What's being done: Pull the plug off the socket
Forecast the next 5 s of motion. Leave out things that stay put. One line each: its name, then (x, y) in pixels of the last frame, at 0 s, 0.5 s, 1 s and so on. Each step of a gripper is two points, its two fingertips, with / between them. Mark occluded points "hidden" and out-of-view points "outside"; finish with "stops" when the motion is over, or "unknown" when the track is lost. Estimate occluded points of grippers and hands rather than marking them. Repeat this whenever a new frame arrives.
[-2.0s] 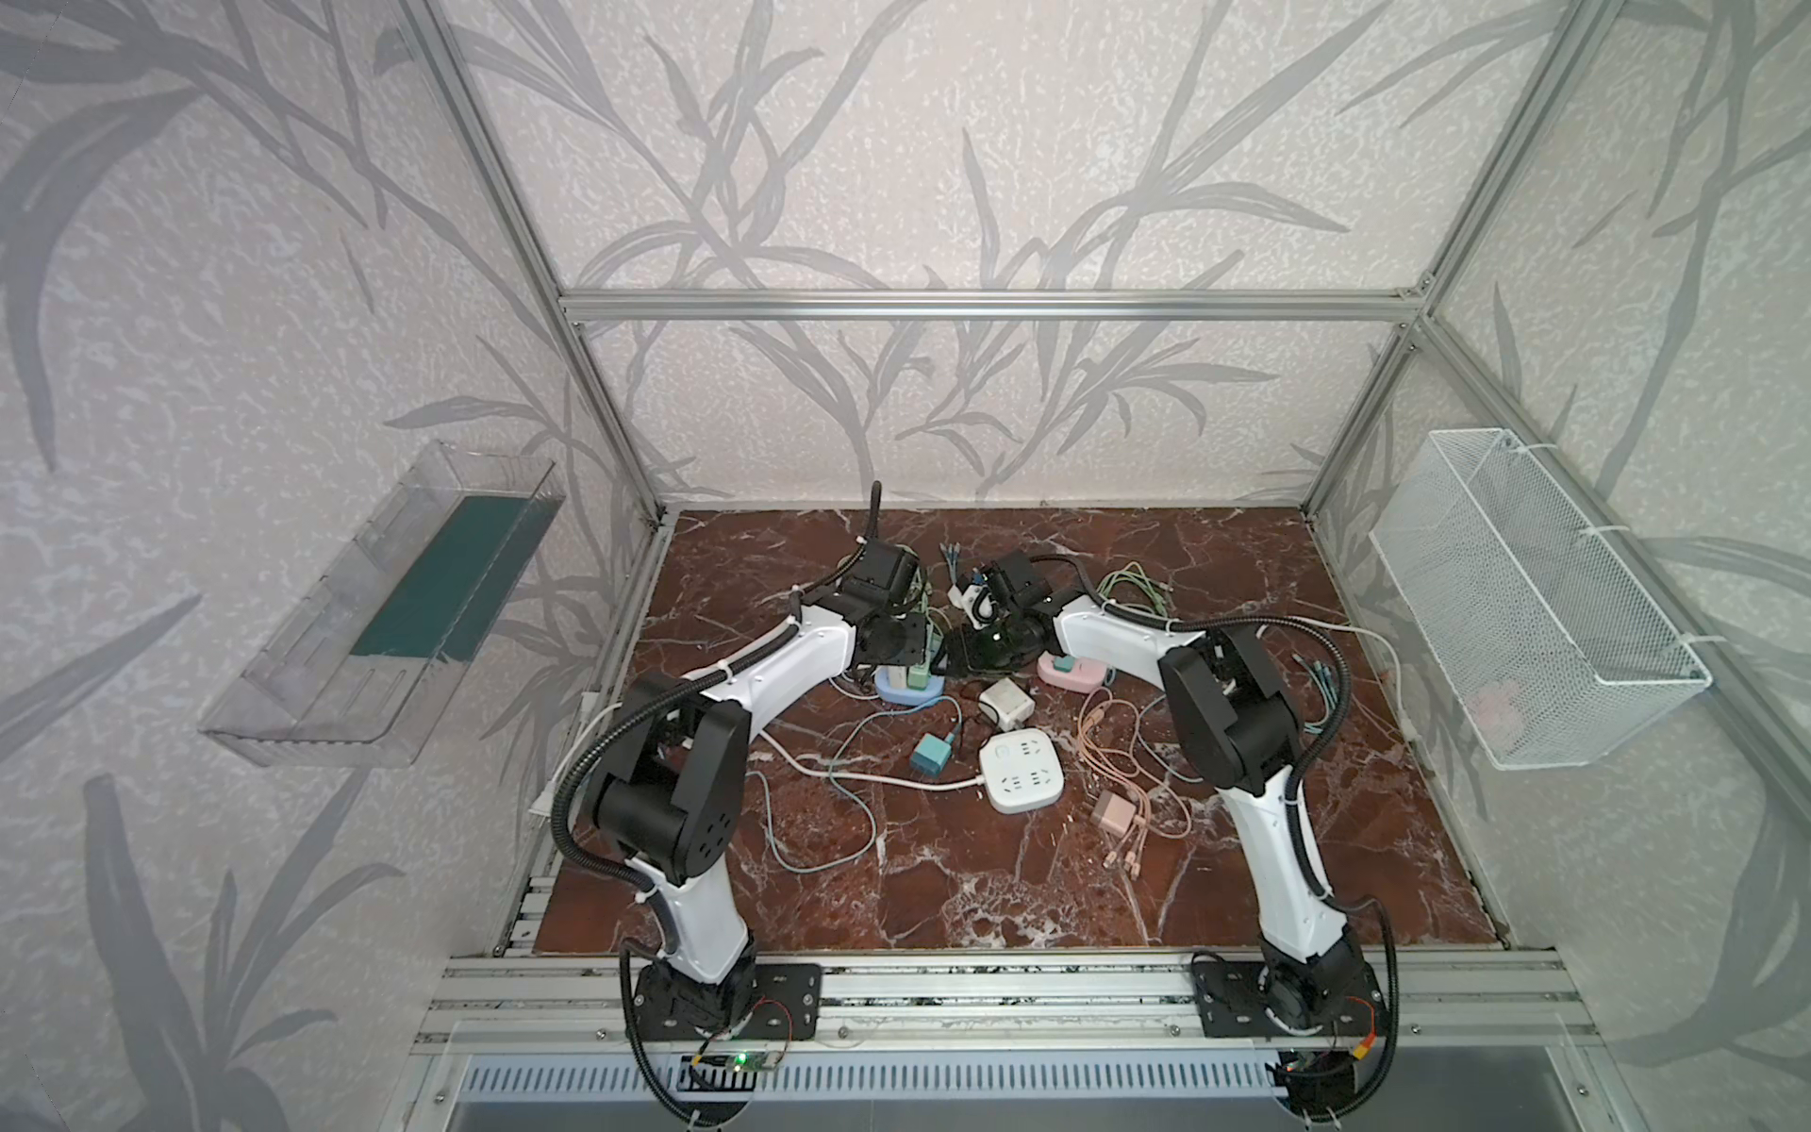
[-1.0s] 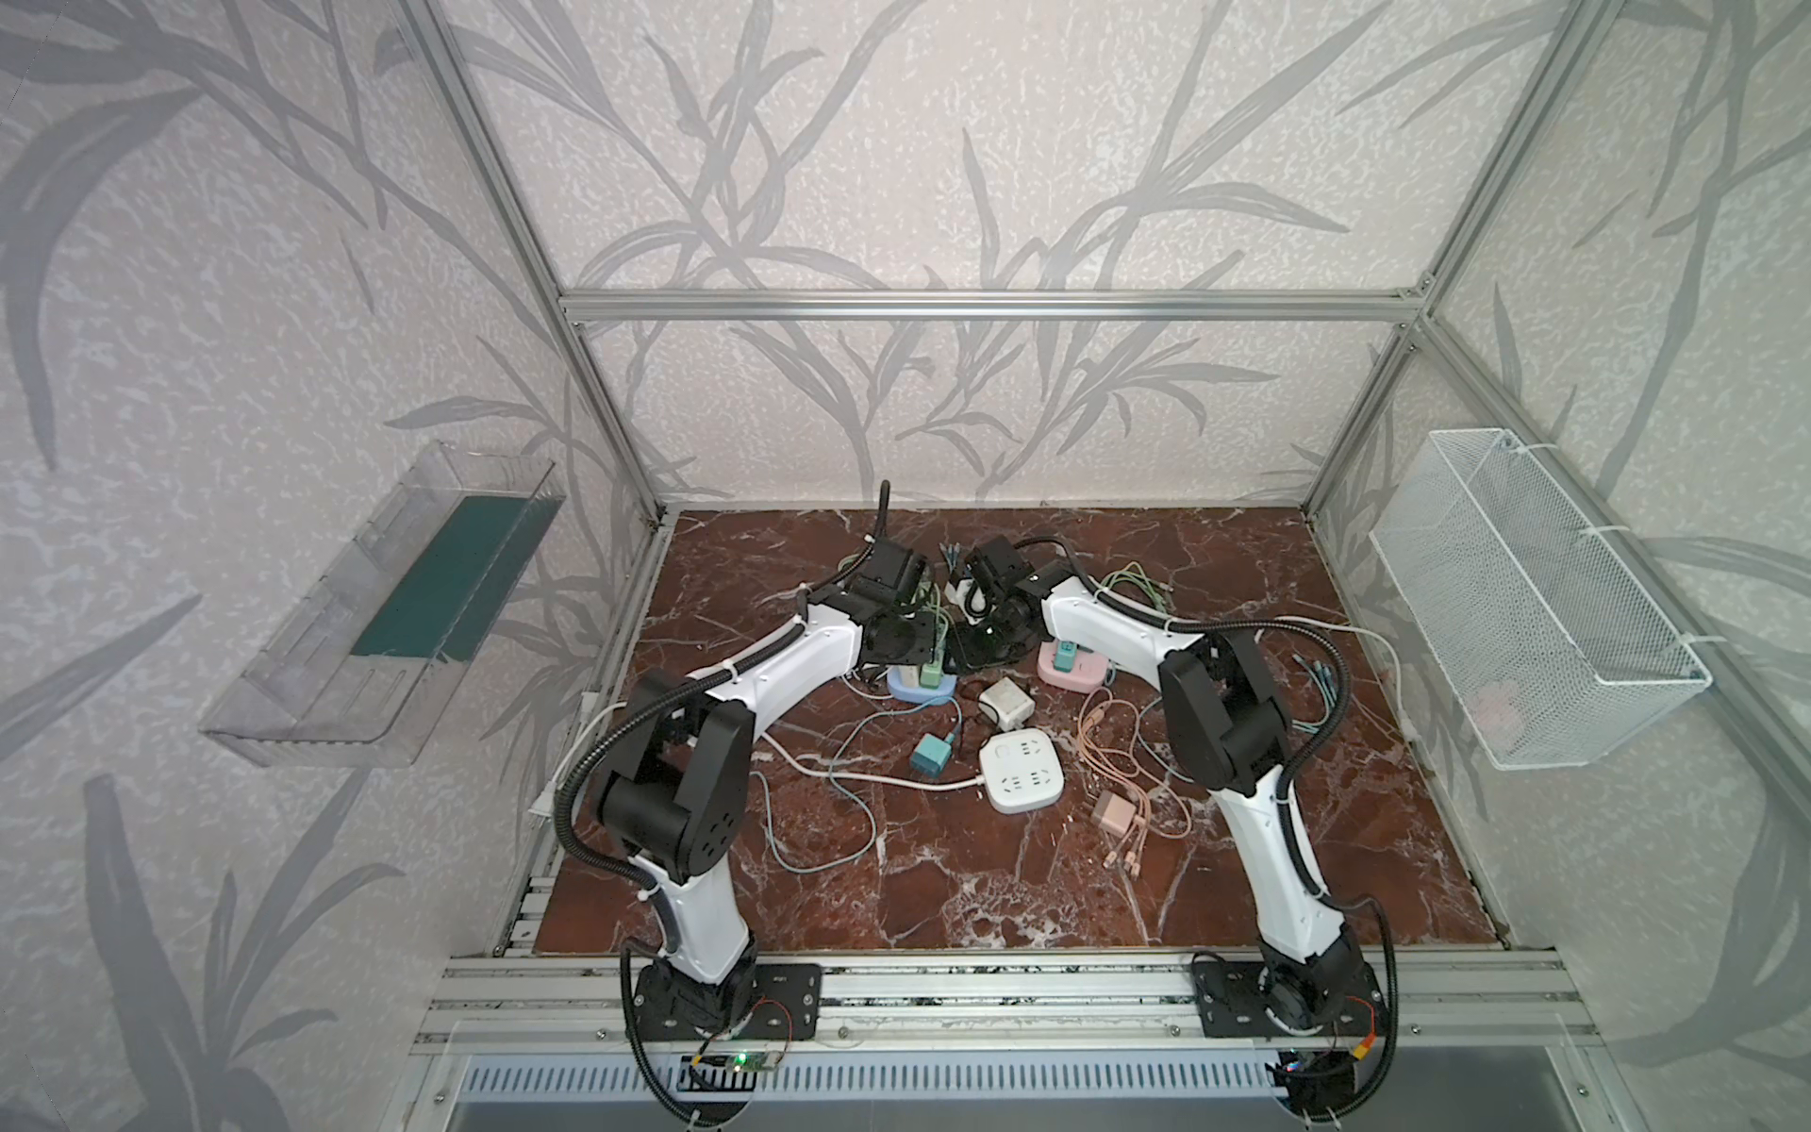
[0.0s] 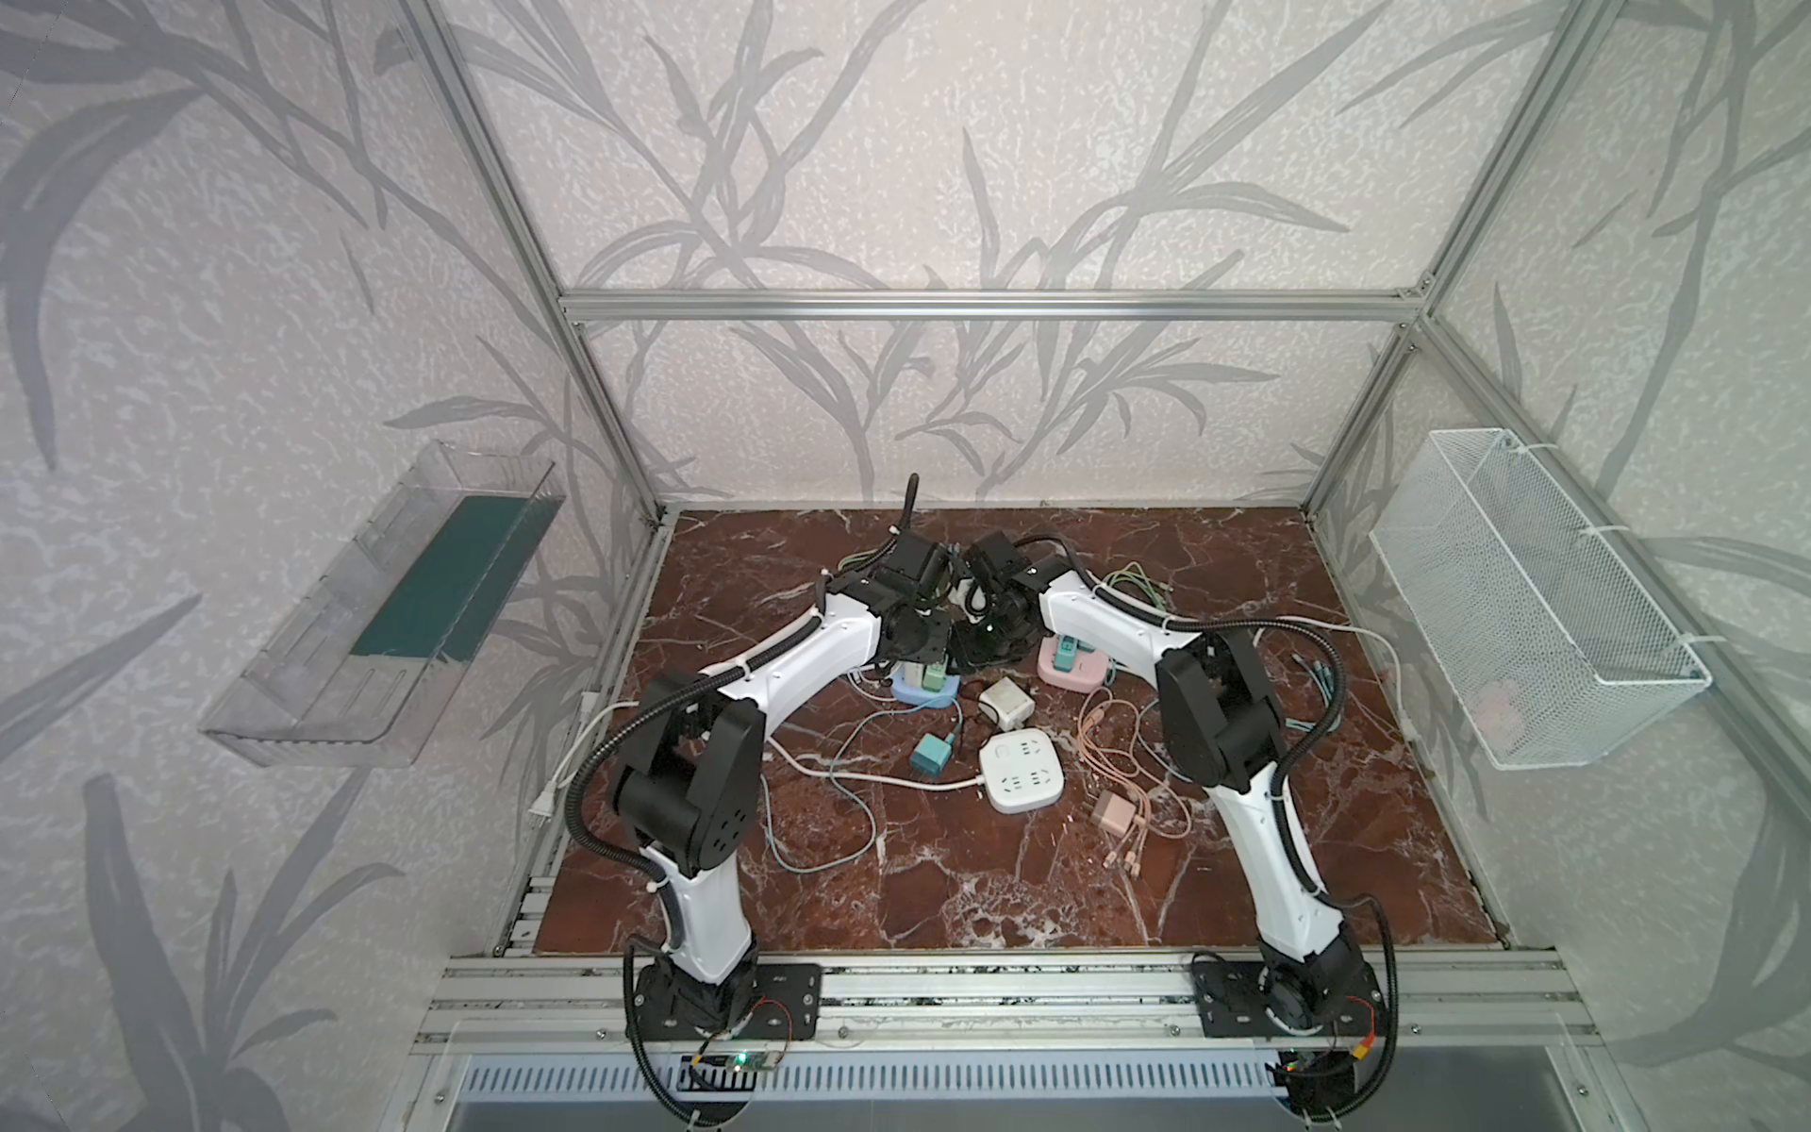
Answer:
white plug: (908, 674) (898, 679) (865, 691) (856, 698) (853, 703) (847, 707) (842, 710) stops
robot's left gripper: (917, 643)/(932, 645) (900, 649)/(916, 650) (849, 665)/(863, 661) (842, 682)/(854, 676) (840, 683)/(853, 677) (820, 702)/(847, 689) (795, 693)/(831, 679) (794, 680)/(838, 670) (828, 671)/(871, 666) (849, 663)/(890, 658) (870, 665)/(906, 659)
robot's right gripper: (948, 673)/(975, 667) (944, 671)/(973, 666) (940, 669)/(970, 665) (939, 668)/(969, 664) (938, 667)/(971, 663) (940, 660)/(976, 656) (958, 656)/(996, 652) (932, 695)/(975, 687) (909, 671)/(950, 667) (923, 666)/(942, 663) (927, 663)/(945, 659)

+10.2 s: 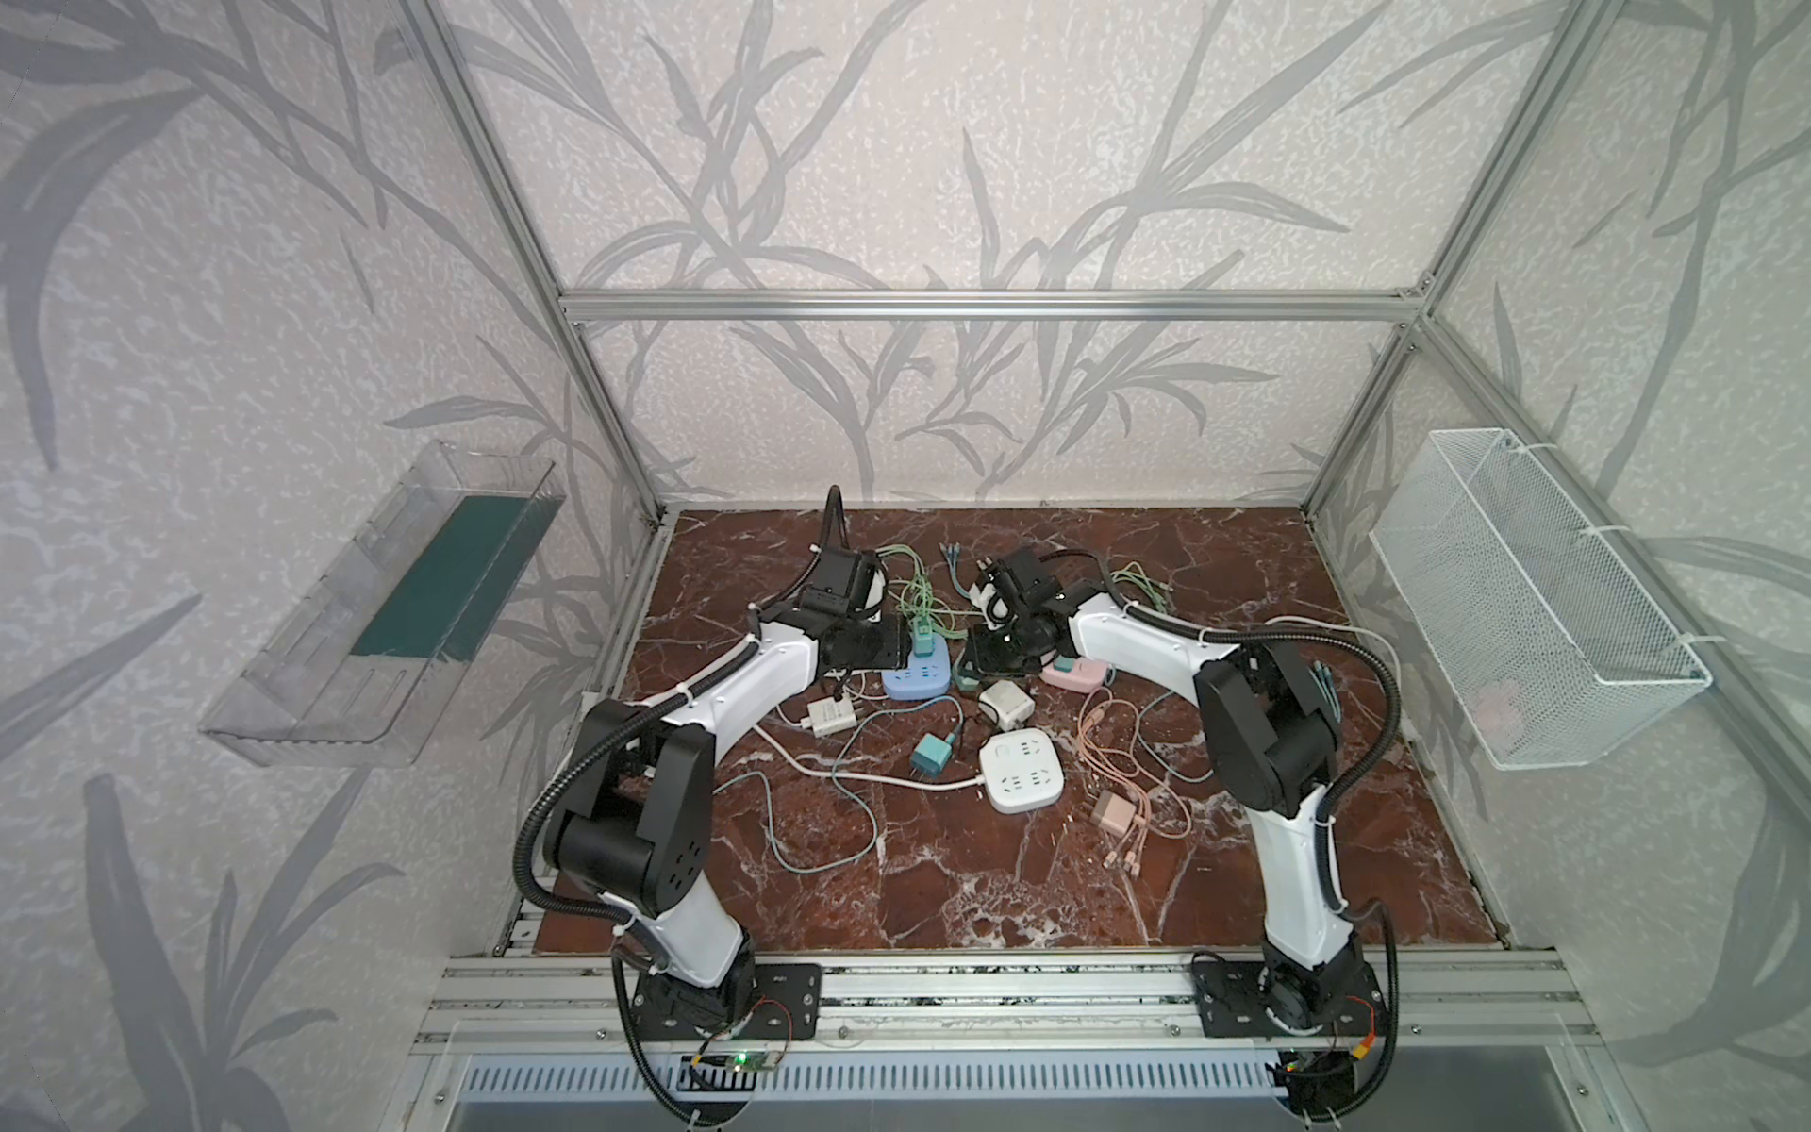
robot's left gripper: (875, 647)/(911, 646) (854, 649)/(895, 647) (805, 655)/(855, 651) (796, 621)/(849, 616) (875, 609)/(921, 616) (903, 631)/(941, 638) (908, 636)/(939, 642) (910, 637)/(936, 640) stops
robot's right gripper: (958, 671)/(974, 671) (961, 677)/(985, 677) (966, 675)/(1002, 675) (958, 647)/(987, 646) (944, 650)/(970, 650) (942, 647)/(965, 648) (942, 642)/(961, 645) (939, 644)/(956, 648) (932, 646)/(949, 651) stops

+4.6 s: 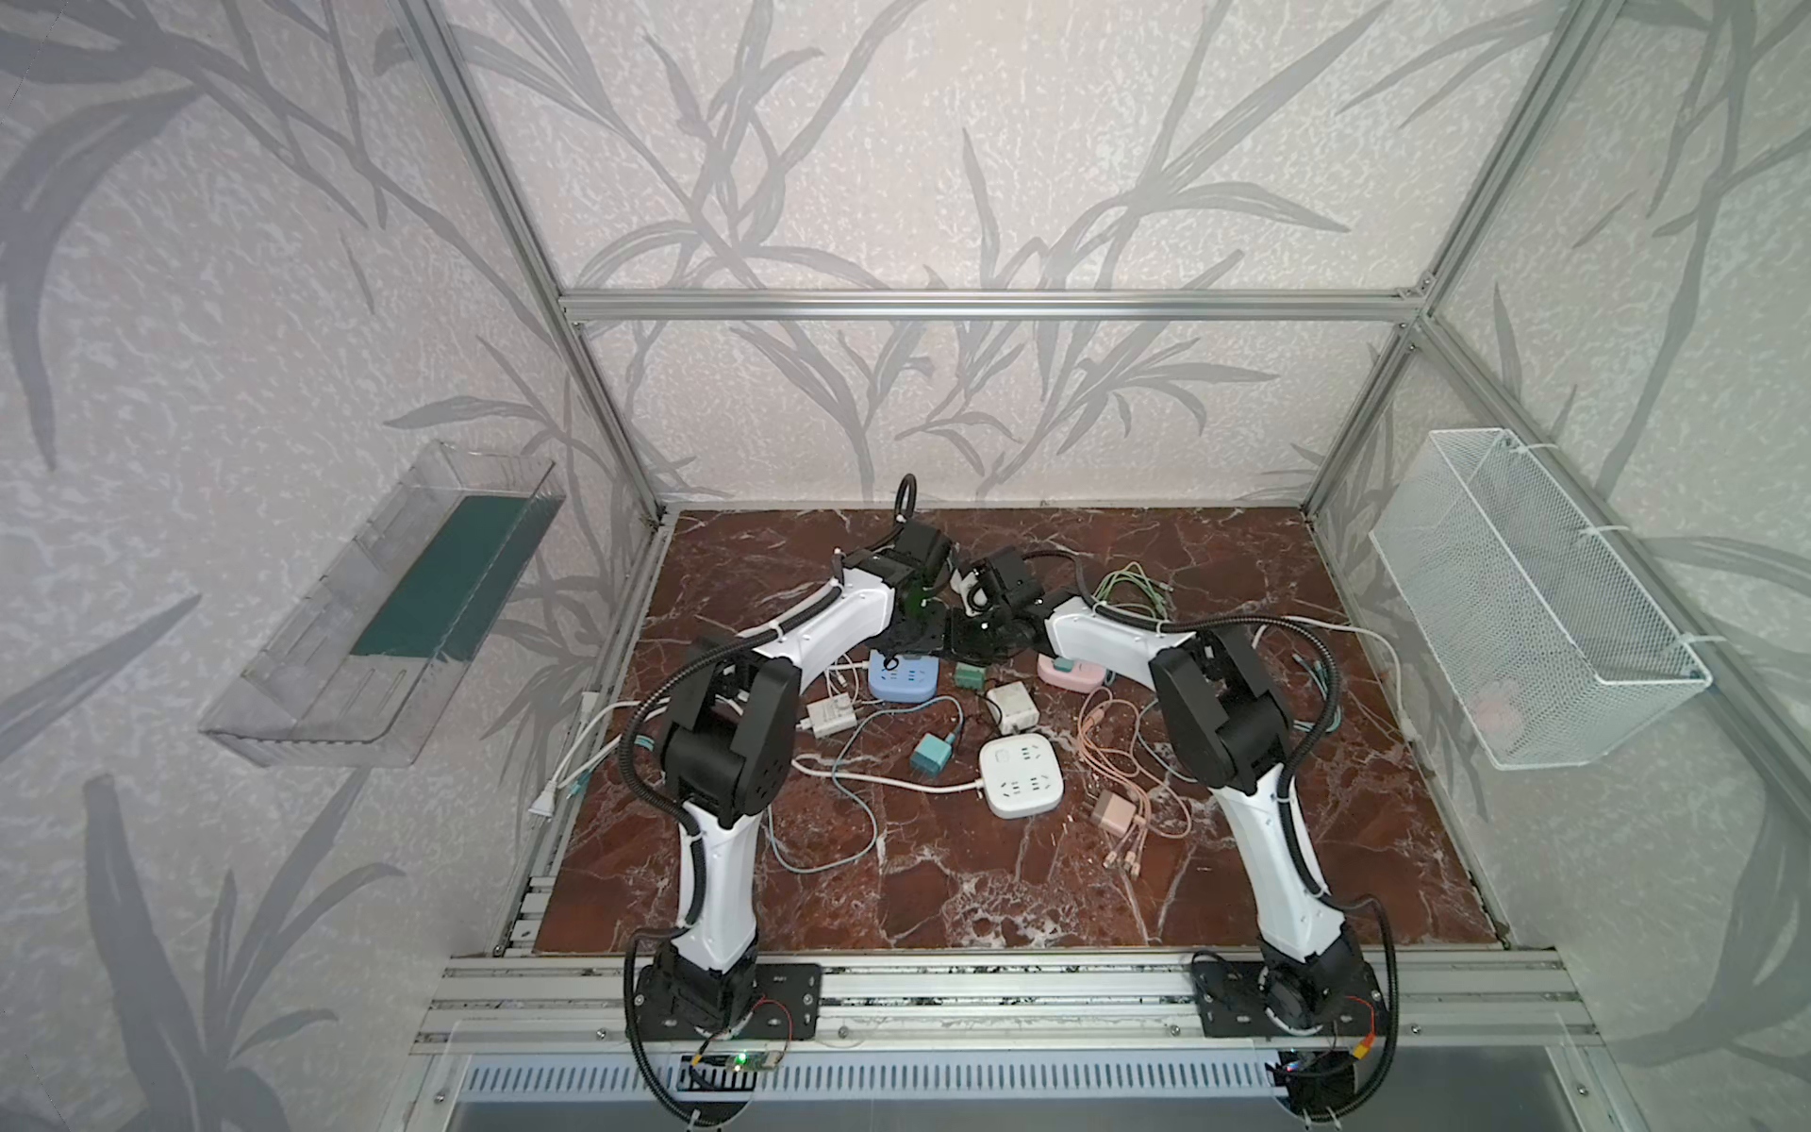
robot's left gripper: (907, 643)/(922, 643) (908, 642)/(923, 642) (906, 633)/(921, 632) (903, 626)/(919, 626) (894, 618)/(910, 617) (882, 612)/(896, 609) (892, 610)/(904, 606) (894, 618)/(905, 613) (881, 635)/(907, 623) (857, 626)/(890, 613) (843, 589)/(889, 579)
robot's right gripper: (925, 651)/(941, 654) (927, 651)/(943, 653) (925, 653)/(941, 655) (925, 653)/(941, 655) (924, 653)/(939, 655) (919, 651)/(937, 654) (915, 639)/(939, 642) (946, 629)/(971, 632) (970, 615)/(1000, 617) (1021, 611)/(1062, 612) (1081, 621)/(1129, 624)

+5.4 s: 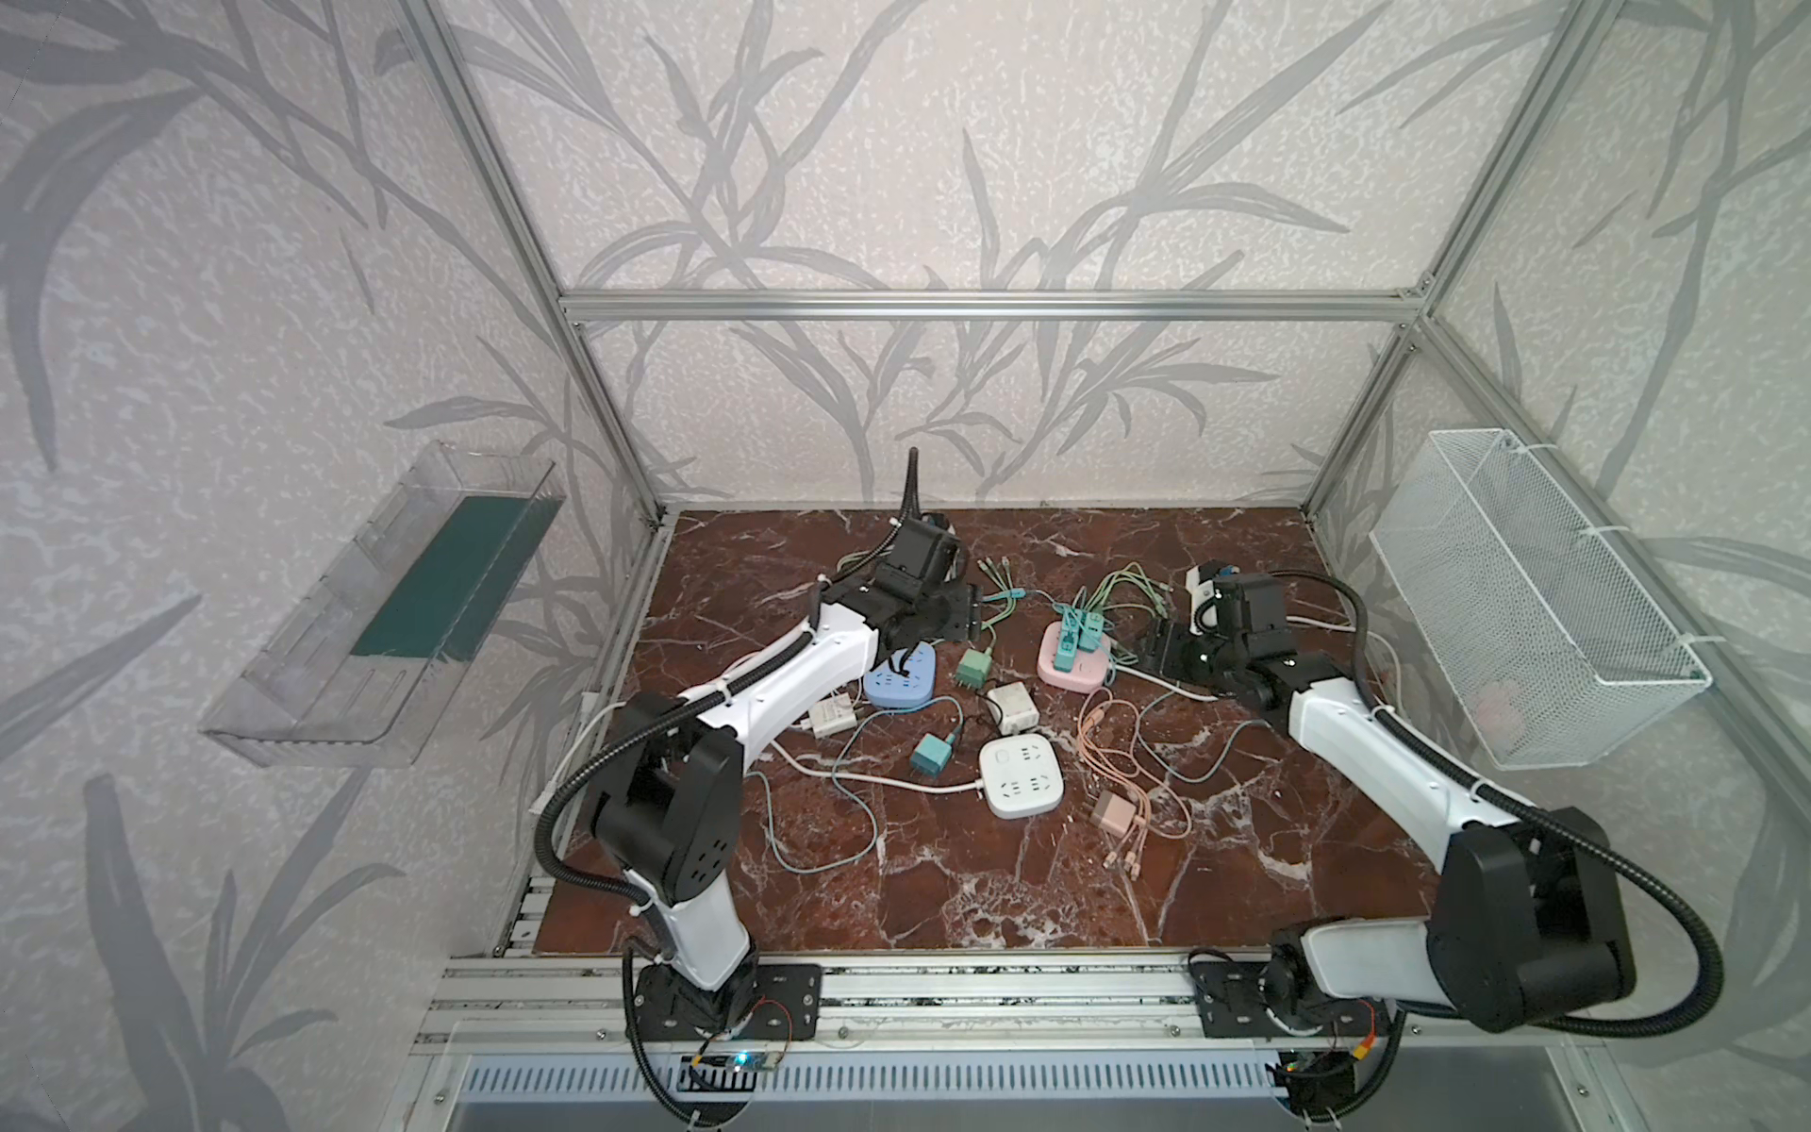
robot's left gripper: (925, 604)/(975, 607) (1010, 637)/(1056, 648) (1030, 651)/(1073, 661) (1044, 641)/(1079, 649) (1054, 648)/(1077, 653) (1058, 647)/(1073, 650) stops
robot's right gripper: (1132, 641)/(1174, 652) (1122, 664)/(1153, 676) (1103, 653)/(1128, 664) (1098, 648)/(1120, 658) (1093, 648)/(1115, 658) (1091, 653)/(1113, 662) (1095, 662)/(1113, 667) stops

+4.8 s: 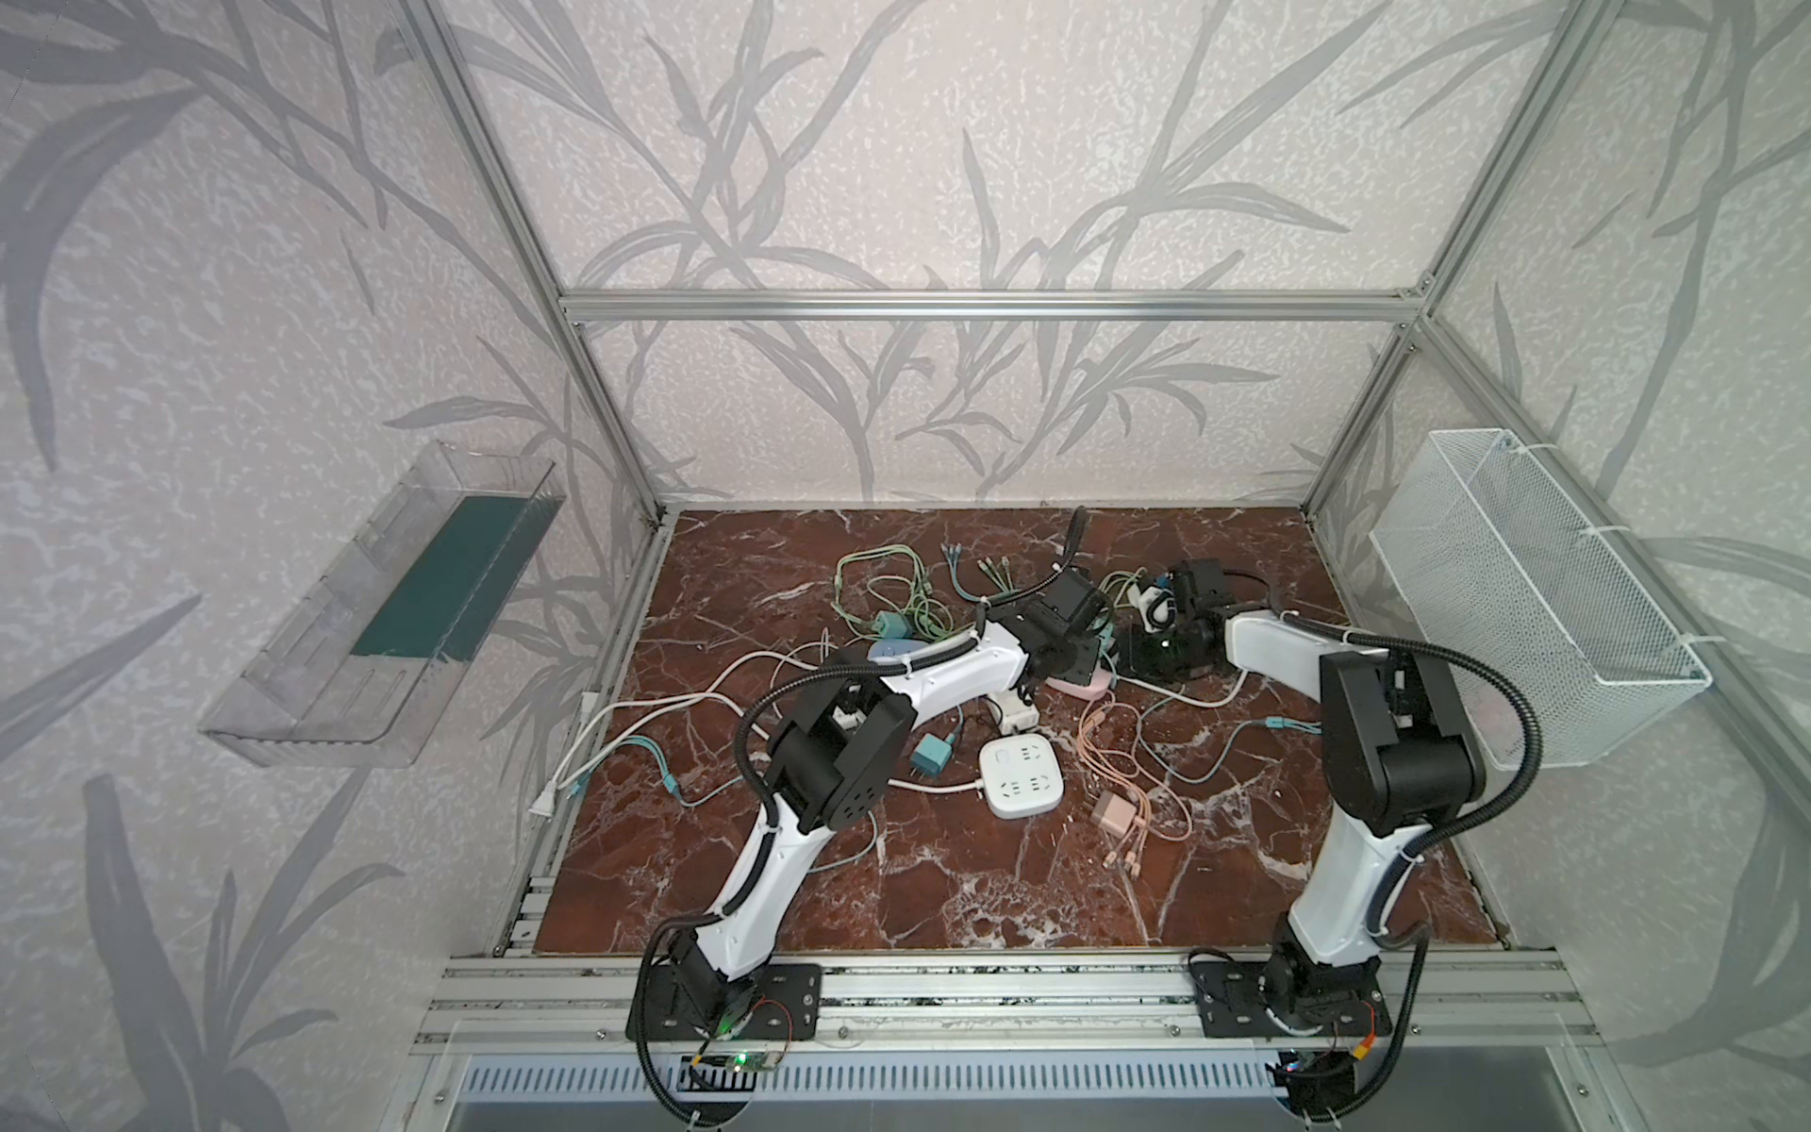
robot's left gripper: (1068, 653)/(1083, 657) (1069, 653)/(1084, 658) (1083, 641)/(1097, 646) (1084, 642)/(1098, 647) (1087, 638)/(1102, 643) (1097, 629)/(1111, 635) (1078, 646)/(1093, 651) (1068, 671)/(1083, 674) (1060, 678)/(1074, 680) (1049, 681)/(1073, 683) (1026, 664)/(1056, 667)
robot's right gripper: (1105, 666)/(1123, 670) (1110, 660)/(1129, 664) (1111, 661)/(1131, 665) (1112, 663)/(1131, 666) (1115, 660)/(1134, 662) (1114, 662)/(1135, 662) (1112, 666)/(1143, 668) (1112, 660)/(1147, 663) (1114, 662)/(1150, 664) (1122, 659)/(1160, 657) (1121, 647)/(1157, 629)

